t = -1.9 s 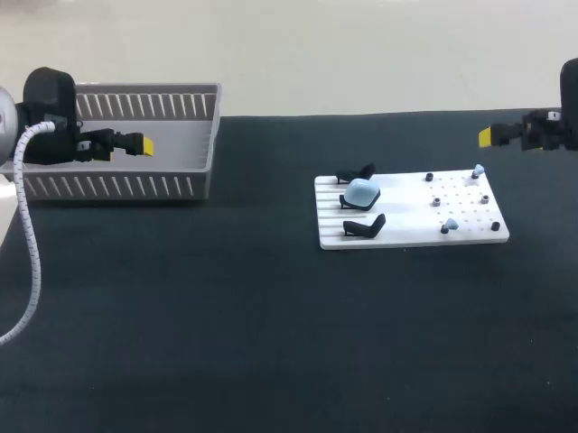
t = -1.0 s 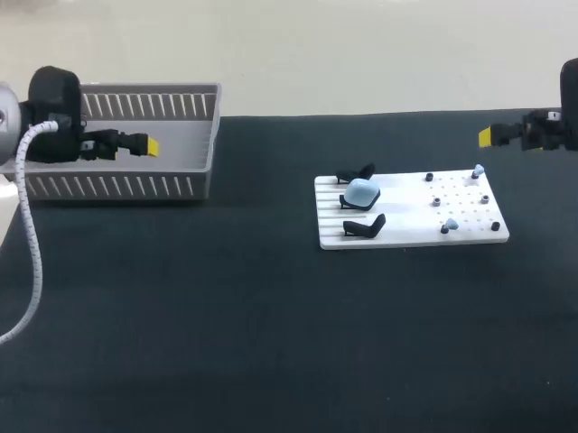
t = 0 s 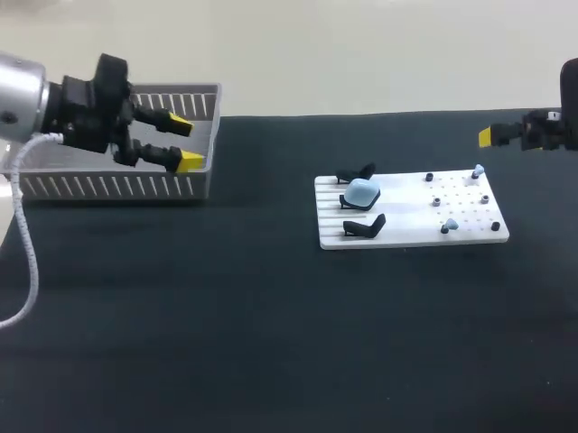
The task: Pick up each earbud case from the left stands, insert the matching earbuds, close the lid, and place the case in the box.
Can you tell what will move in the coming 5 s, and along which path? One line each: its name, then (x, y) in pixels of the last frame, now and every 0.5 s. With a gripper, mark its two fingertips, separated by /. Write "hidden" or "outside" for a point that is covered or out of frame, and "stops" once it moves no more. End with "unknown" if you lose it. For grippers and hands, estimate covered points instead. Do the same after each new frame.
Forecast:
robot's left gripper: (190, 132)/(200, 164) (214, 133)/(222, 167) (229, 136)/(232, 176) (274, 141)/(273, 179) (297, 160)/(293, 195) (310, 171)/(308, 207) (324, 178)/(322, 202) (332, 184)/(330, 204) (341, 183)/(340, 205) (344, 187)/(343, 204) (345, 190)/(343, 209)

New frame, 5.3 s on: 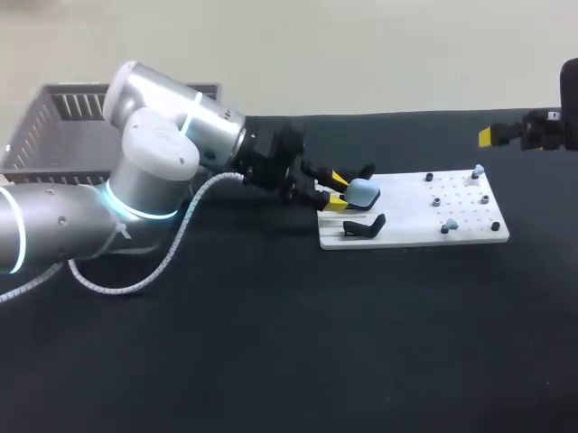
light blue earbud case: (361, 192) (362, 192) (362, 192) (362, 192) (357, 183) (353, 174) (348, 164) (345, 167) stops
robot's left gripper: (346, 191)/(345, 208) (349, 189)/(348, 208) (354, 189)/(352, 206) (355, 190)/(353, 206) (357, 190)/(356, 205) (357, 185)/(356, 196) (344, 162)/(341, 175) (338, 161)/(335, 175) (336, 167)/(334, 181) stops
robot's right gripper: (482, 142)/(522, 145) (482, 142)/(522, 145) (482, 142)/(522, 145) (482, 142)/(522, 145) (482, 142)/(522, 145) (482, 142)/(522, 145) (482, 142)/(522, 145) (482, 142)/(522, 145) (482, 142)/(522, 145) (482, 142)/(522, 145) (473, 154)/(511, 152)

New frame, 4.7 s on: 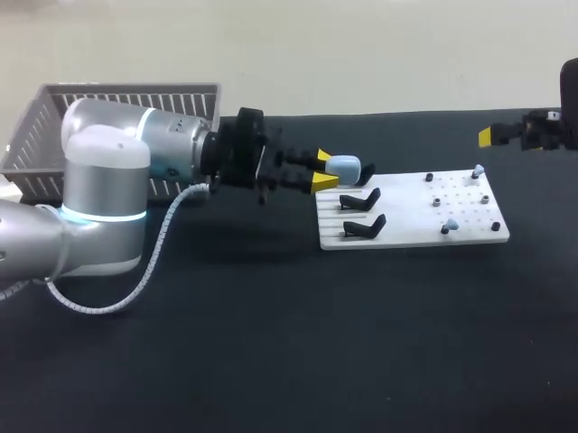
robot's right gripper: (482, 142)/(522, 145) (459, 173)/(496, 166) (416, 193)/(451, 183) (373, 190)/(408, 179) (352, 183)/(385, 173) (345, 186)/(377, 176) (341, 180)/(373, 171) (343, 178)/(377, 171) (346, 169)/(382, 164) (358, 152)/(394, 137) (398, 164)/(438, 146)

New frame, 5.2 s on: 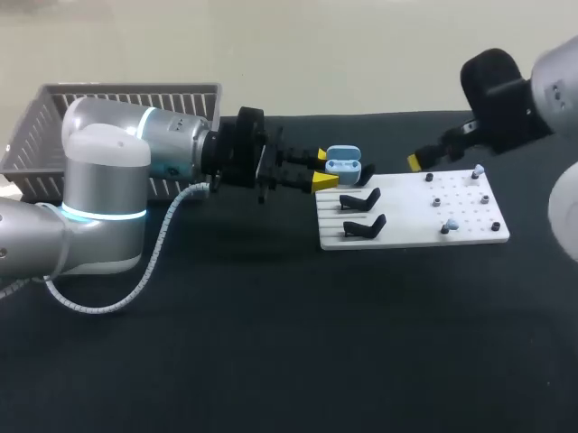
robot's right gripper: (415, 164)/(457, 147) (444, 169)/(489, 144) (440, 170)/(486, 141) (439, 171)/(485, 140) (446, 173)/(492, 144) (459, 173)/(487, 155) (461, 180)/(489, 163) (466, 178)/(487, 166) (470, 178)/(488, 168) (474, 176)/(489, 168) (476, 176)/(487, 170)

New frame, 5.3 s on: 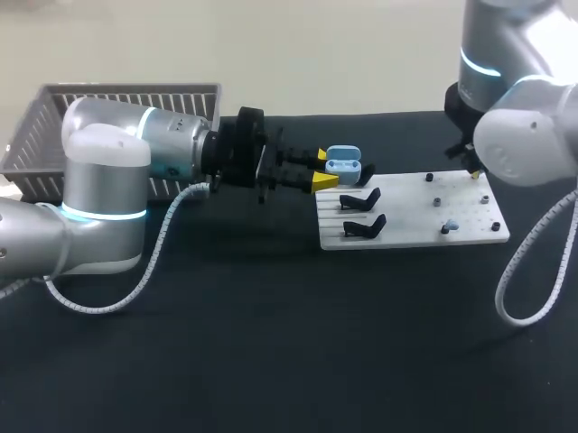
light blue earbud: (478, 170) (486, 165) (489, 161) (477, 160) (458, 157) (438, 154) (426, 151) (415, 147) (402, 142) (388, 136) (379, 134)
robot's right gripper: (477, 175)/(485, 171) (481, 165)/(490, 161) (482, 163)/(492, 159) (482, 164)/(492, 159) (465, 160)/(476, 157) (435, 156)/(447, 154) (435, 154)/(447, 153) (420, 141)/(432, 140) (388, 144)/(401, 146) (382, 140)/(394, 141) (373, 134)/(385, 138)

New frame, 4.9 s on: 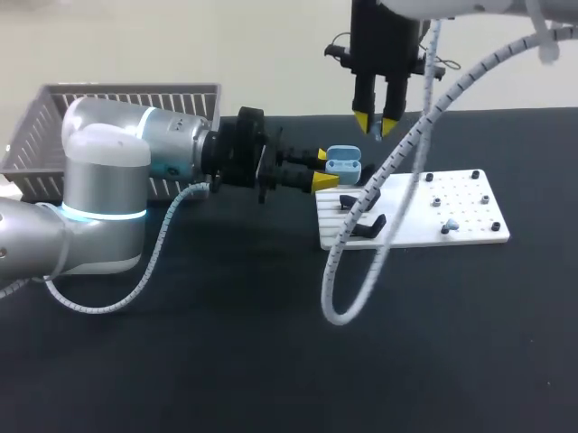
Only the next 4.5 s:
light blue earbud: (377, 132) (372, 138) (359, 146) (352, 152) (350, 154) (350, 155) (350, 157) (350, 158) (350, 162) (350, 164)
robot's right gripper: (373, 132)/(385, 135) (373, 140)/(384, 145) (355, 144)/(365, 149) (349, 150)/(358, 155) (348, 152)/(357, 157) (350, 155)/(359, 160) (346, 156)/(355, 162) (347, 158)/(356, 163) (346, 159)/(354, 165) (326, 141)/(359, 159)

